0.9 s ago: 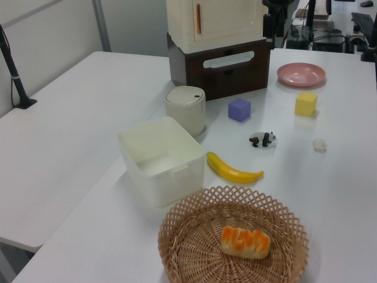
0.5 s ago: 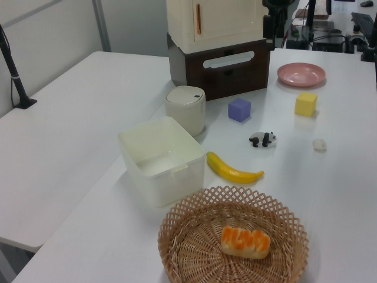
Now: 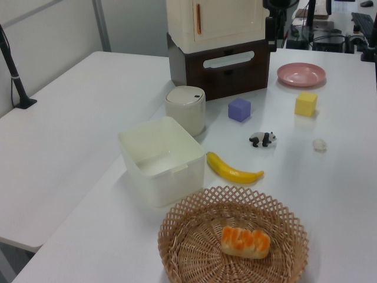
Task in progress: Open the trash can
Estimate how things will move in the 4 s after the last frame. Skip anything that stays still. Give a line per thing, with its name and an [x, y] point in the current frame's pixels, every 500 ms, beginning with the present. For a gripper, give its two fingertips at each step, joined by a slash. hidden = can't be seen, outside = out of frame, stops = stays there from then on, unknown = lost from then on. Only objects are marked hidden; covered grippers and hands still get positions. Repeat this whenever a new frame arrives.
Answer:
gripper: [280, 40]/[273, 52] [281, 43]/[274, 55] [281, 46]/[274, 58] [279, 56]/[277, 59] [254, 53]/[254, 53] [214, 67]/[213, 67] [191, 88]/[191, 88] [194, 94]/[194, 95] [192, 92]/[192, 92]

